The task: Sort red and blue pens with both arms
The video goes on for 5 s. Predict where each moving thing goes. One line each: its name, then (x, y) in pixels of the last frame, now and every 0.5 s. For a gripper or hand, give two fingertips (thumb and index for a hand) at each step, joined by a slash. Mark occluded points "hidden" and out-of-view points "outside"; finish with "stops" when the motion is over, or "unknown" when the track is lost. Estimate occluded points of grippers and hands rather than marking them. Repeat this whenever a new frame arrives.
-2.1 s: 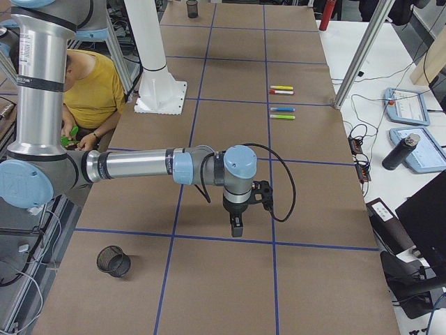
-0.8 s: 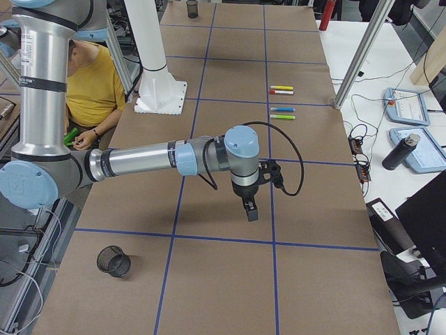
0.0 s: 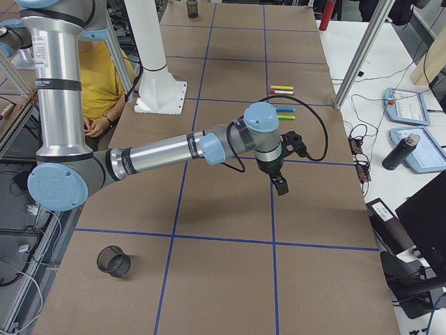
robot's left gripper: outside (271, 9)/(267, 12) (272, 33)/(268, 36) (272, 60)/(271, 66) (276, 75)/(275, 83) (276, 83)/(275, 91) (272, 89)/(272, 95) stops
robot's right gripper: (270, 173)/(282, 192) (271, 164)/(284, 182) stops

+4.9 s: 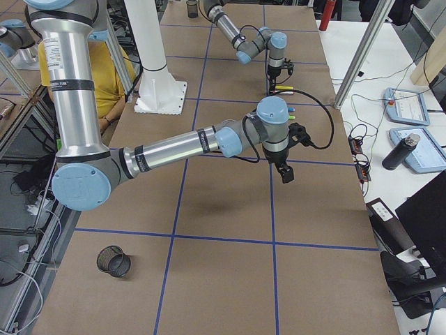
robot's left gripper: (271, 90)/(271, 94) (271, 91)/(271, 94) (273, 90)/(273, 92) (276, 80)/(276, 82) (277, 56)/(277, 57) (272, 19)/(271, 21) outside outside outside outside outside

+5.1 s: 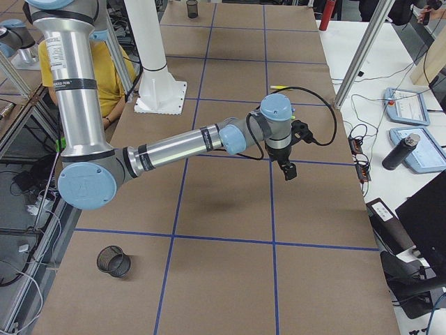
hand on the left: outside outside outside outside outside outside outside outside outside (79, 129)/(77, 133) (72, 106)/(68, 107)
robot's right gripper: (275, 161)/(289, 178) (275, 160)/(289, 177) (275, 159)/(289, 176) (276, 159)/(290, 176) (277, 157)/(290, 175) (277, 158)/(291, 176) (277, 160)/(290, 177) (276, 161)/(289, 178) (277, 157)/(288, 175) (274, 134)/(282, 152) (269, 112)/(273, 126)

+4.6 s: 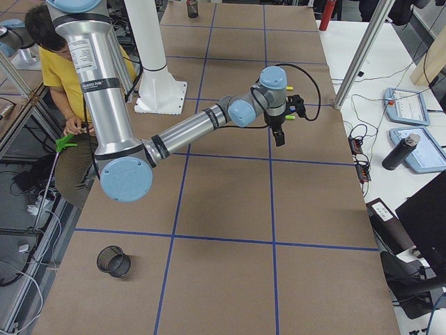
hand on the left: (79, 129)/(77, 133) (69, 98)/(65, 98) (58, 67)/(52, 63) (52, 51)/(45, 45) (50, 51)/(44, 46) (48, 51)/(42, 47) (48, 53)/(43, 49) (49, 56)/(44, 52) (46, 56)/(41, 52) (43, 56)/(38, 53) (38, 53)/(33, 50)
robot's right gripper: (273, 128)/(279, 145) (268, 108)/(271, 122) (272, 102)/(275, 114) (272, 99)/(274, 110) (272, 100)/(273, 110) (273, 104)/(273, 110) (273, 106)/(273, 110) stops

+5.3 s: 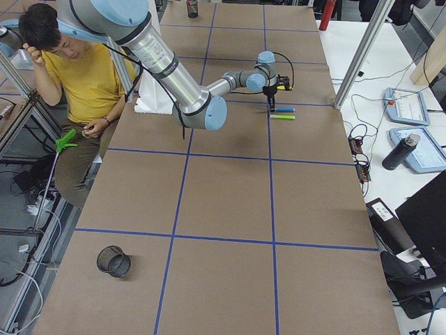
blue pen: (282, 110) (283, 110) (288, 103) (294, 94) (297, 88) (295, 108) (293, 129) (277, 165) (237, 204) (178, 232) (146, 231)
hand on the left: (33, 49)/(26, 45) (42, 54)/(37, 50) (42, 54)/(38, 49) (43, 53)/(38, 49) (48, 58)/(43, 53) (65, 86)/(62, 84) (83, 114)/(80, 116) (92, 125)/(88, 130) (94, 124)/(90, 130) (96, 125)/(93, 130) (98, 125)/(94, 130)
robot's right gripper: (273, 109)/(273, 111) (273, 109)/(273, 111) (276, 105)/(276, 107) (283, 94)/(283, 96) (286, 87)/(287, 89) (288, 101)/(289, 104) (281, 125)/(282, 128) (266, 162)/(268, 166) (219, 208)/(220, 213) (157, 229)/(155, 234) (133, 218)/(129, 222)

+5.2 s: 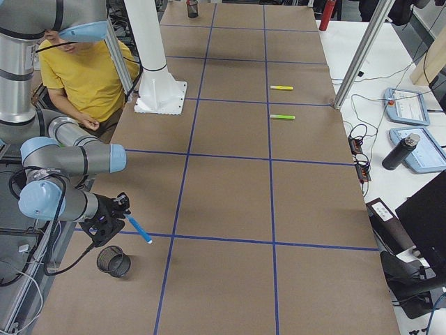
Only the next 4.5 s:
blue pen: (137, 228) (127, 231) (117, 235) (109, 238) (109, 241) (111, 248) (113, 258) stops
robot's right gripper: (129, 212)/(125, 216) (118, 204)/(114, 206) (110, 210)/(106, 211) (103, 221)/(99, 223) (102, 225)/(98, 226) (102, 227)/(99, 228) (105, 235)/(96, 239) (107, 245)/(87, 257) (124, 257)/(104, 275) (149, 262)/(129, 284)

